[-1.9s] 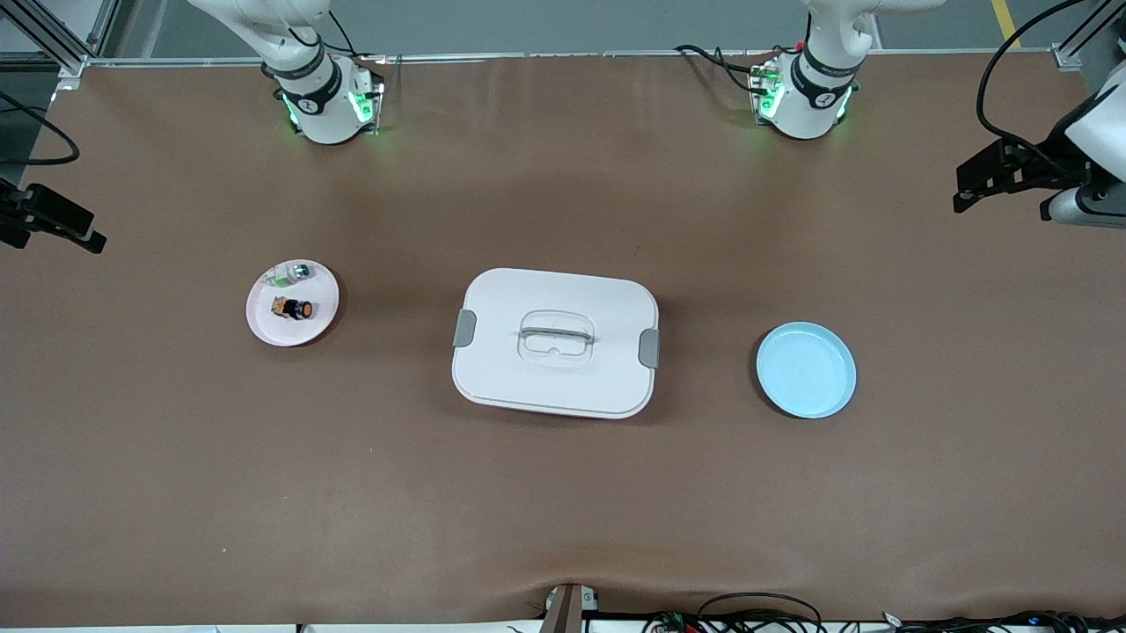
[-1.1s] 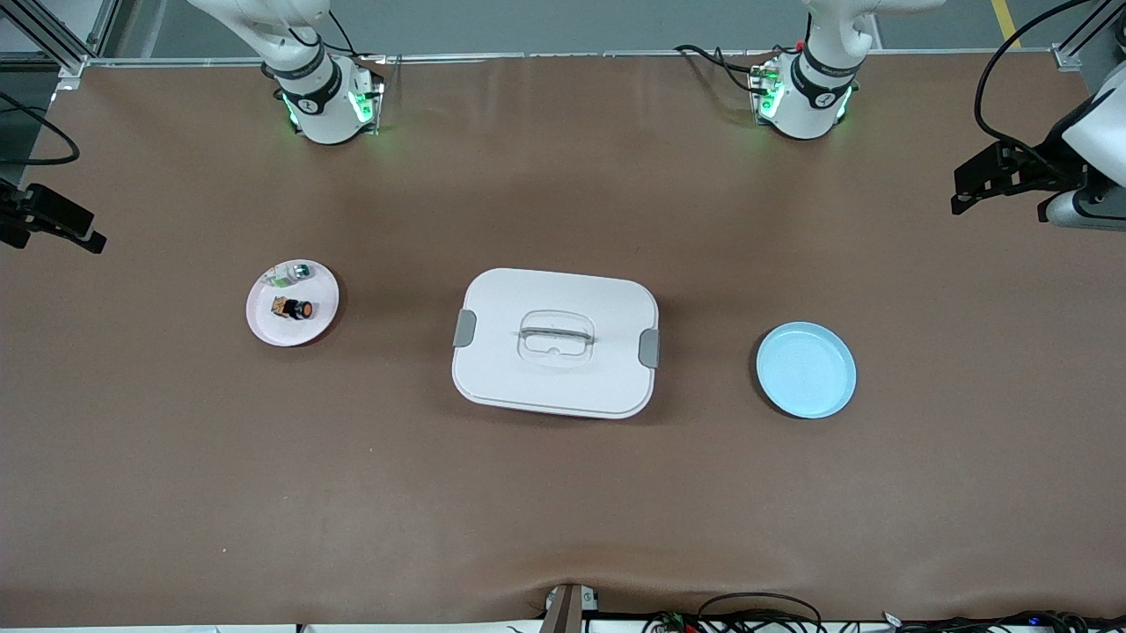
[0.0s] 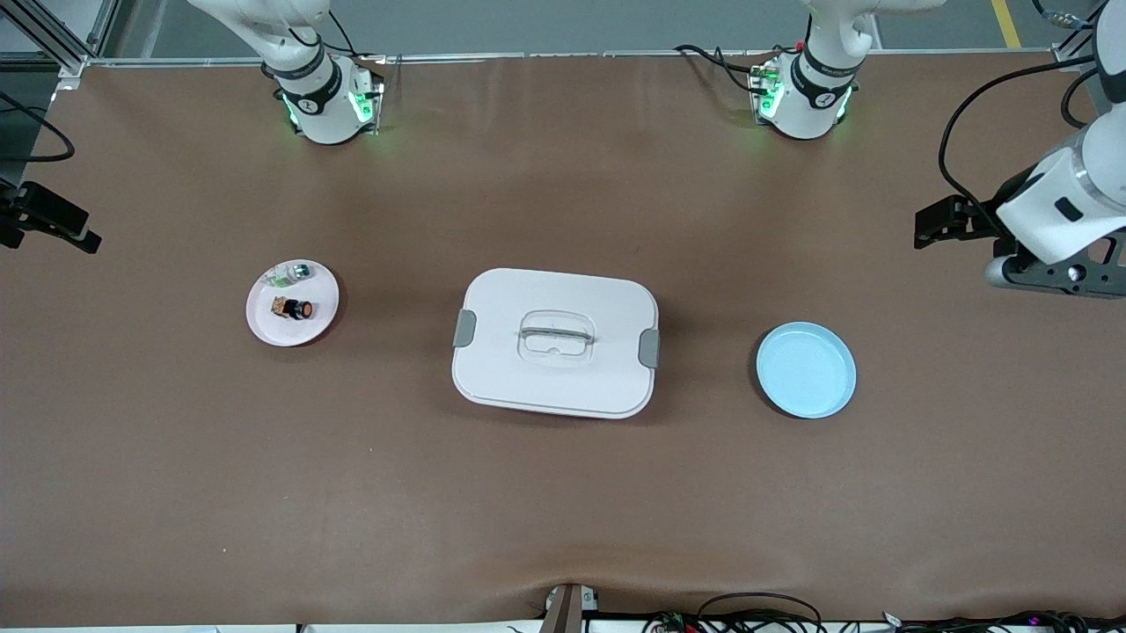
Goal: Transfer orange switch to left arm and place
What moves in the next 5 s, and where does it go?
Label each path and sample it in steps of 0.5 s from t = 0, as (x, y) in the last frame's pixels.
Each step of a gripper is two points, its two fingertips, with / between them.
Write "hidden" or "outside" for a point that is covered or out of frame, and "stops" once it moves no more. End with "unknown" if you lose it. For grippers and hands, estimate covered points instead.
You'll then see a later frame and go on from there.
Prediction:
robot's right gripper: (23, 242)/(95, 246) (43, 246)/(113, 252) (141, 290)/(198, 294) (198, 298)/(248, 301) (221, 293)/(268, 296) (246, 306)/(290, 308) (251, 307)/(294, 309) (257, 310)/(300, 312) (260, 309)/(302, 310) stops

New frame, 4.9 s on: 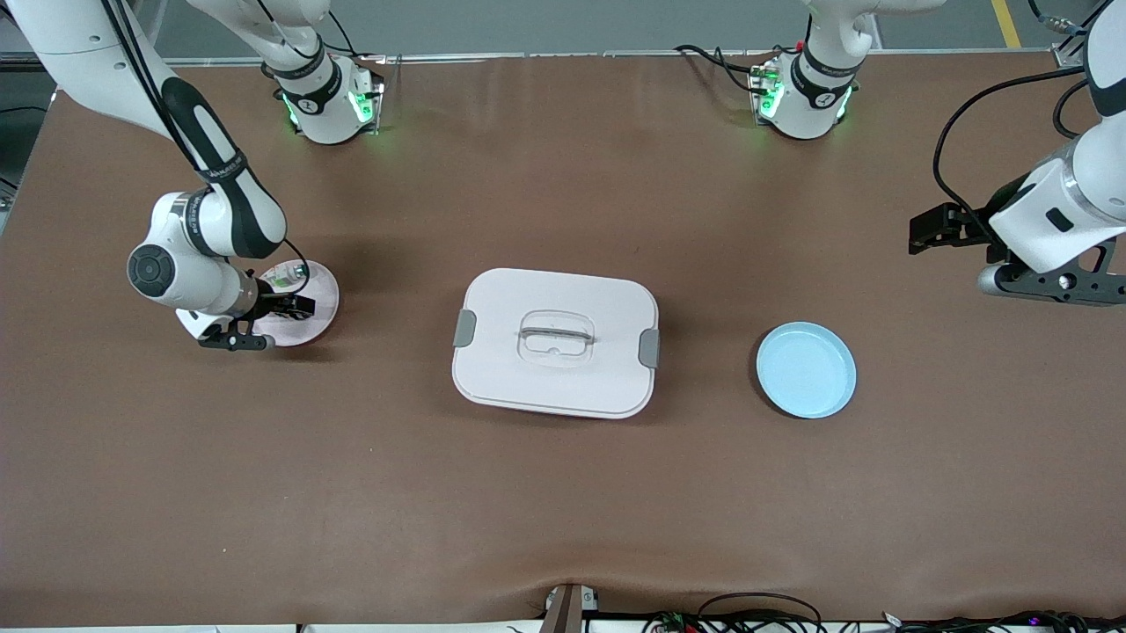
orange and black switch: (292, 308) (291, 306) (291, 304) (290, 302) (308, 284) (350, 265) (413, 249) (487, 234) (561, 219) (611, 229) (625, 234)
robot's left gripper: (914, 247)/(986, 256) (922, 248)/(993, 255) (921, 248)/(992, 255) (912, 245)/(980, 253) (891, 251)/(960, 261) (977, 265)/(1039, 264) (889, 255)/(951, 261) (785, 258)/(847, 264) (702, 239)/(764, 248) (656, 185)/(713, 202) (675, 190)/(720, 209)
robot's right gripper: (267, 308)/(308, 310) (270, 309)/(309, 310) (276, 309)/(307, 310) (269, 303)/(301, 304) (289, 284)/(320, 289) (340, 260)/(365, 270) (391, 243)/(409, 261) (449, 224)/(466, 252) (560, 211)/(571, 247) (628, 225)/(634, 263) (632, 230)/(638, 268)

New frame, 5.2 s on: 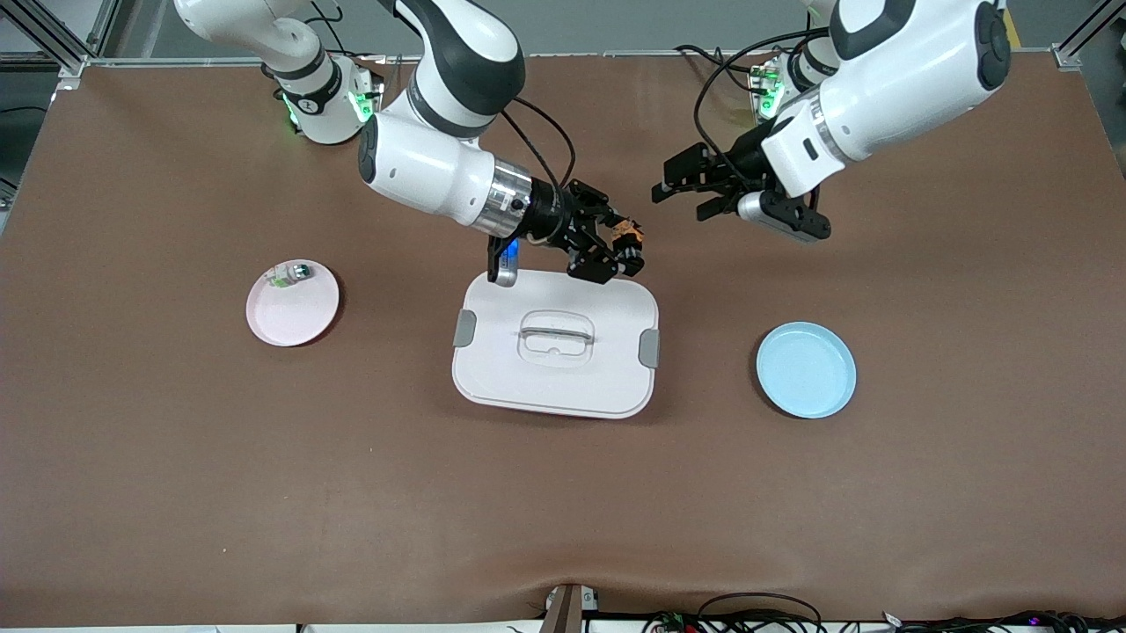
orange and black switch: (625, 234) (624, 234) (623, 234) (623, 234) (623, 234) (663, 254) (728, 285) (793, 317) (804, 337) (803, 354) (803, 361)
robot's left gripper: (654, 197)/(695, 214) (625, 227)/(656, 238) (609, 238)/(635, 248) (613, 242)/(630, 248) (612, 243)/(630, 249) (639, 262)/(656, 268) (701, 292)/(720, 297) (785, 307)/(804, 316) (821, 319)/(835, 333) (817, 336)/(823, 352) (813, 347)/(816, 364)
robot's right gripper: (632, 231)/(637, 269) (632, 230)/(638, 269) (632, 230)/(638, 269) (631, 231)/(636, 270) (631, 232)/(636, 271) (625, 226)/(631, 277) (618, 219)/(625, 271) (548, 206)/(568, 251) (438, 217)/(471, 235) (296, 249)/(340, 250) (191, 250)/(242, 248)

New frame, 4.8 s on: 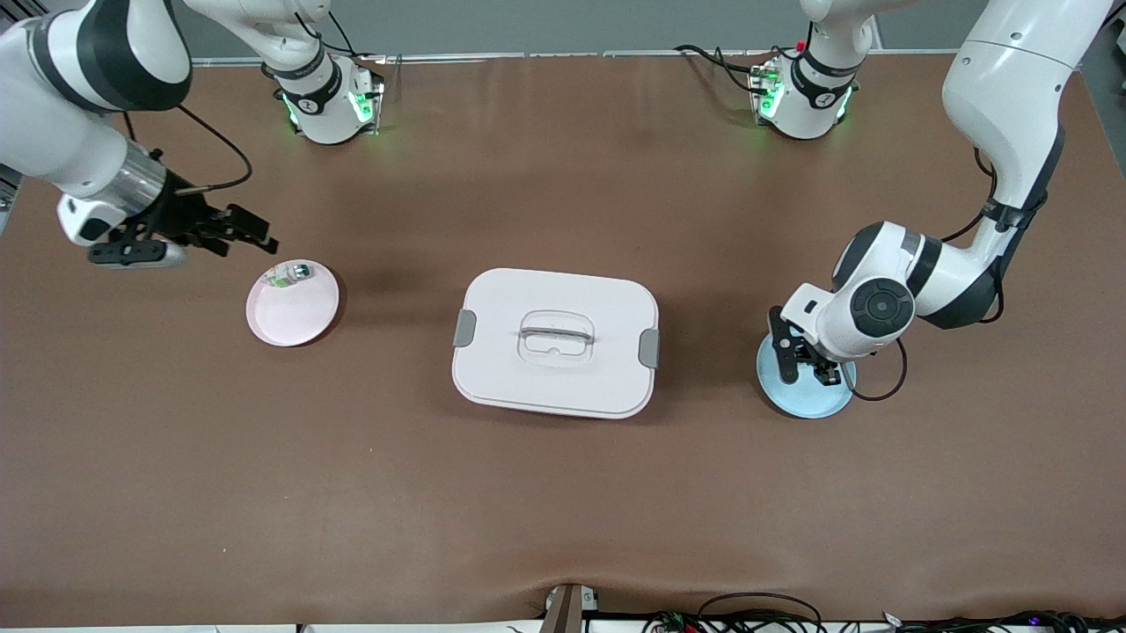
robot's left gripper: (809, 344)/(813, 361) (814, 348)/(817, 364) (808, 351)/(811, 368) (815, 356)/(824, 392) (852, 339)/(888, 389) (868, 331)/(926, 367) (879, 292)/(948, 305) (893, 274)/(965, 279) (934, 278)/(1009, 279) (967, 262)/(1048, 259) (953, 242)/(1031, 238)
robot's right gripper: (228, 251)/(274, 248) (142, 236)/(198, 234) (38, 247)/(113, 249) (20, 264)/(96, 267) (15, 264)/(91, 267) (12, 263)/(86, 267) (16, 264)/(88, 267) (33, 270)/(104, 272) (32, 272)/(104, 274) (17, 270)/(92, 271) (20, 255)/(94, 256)

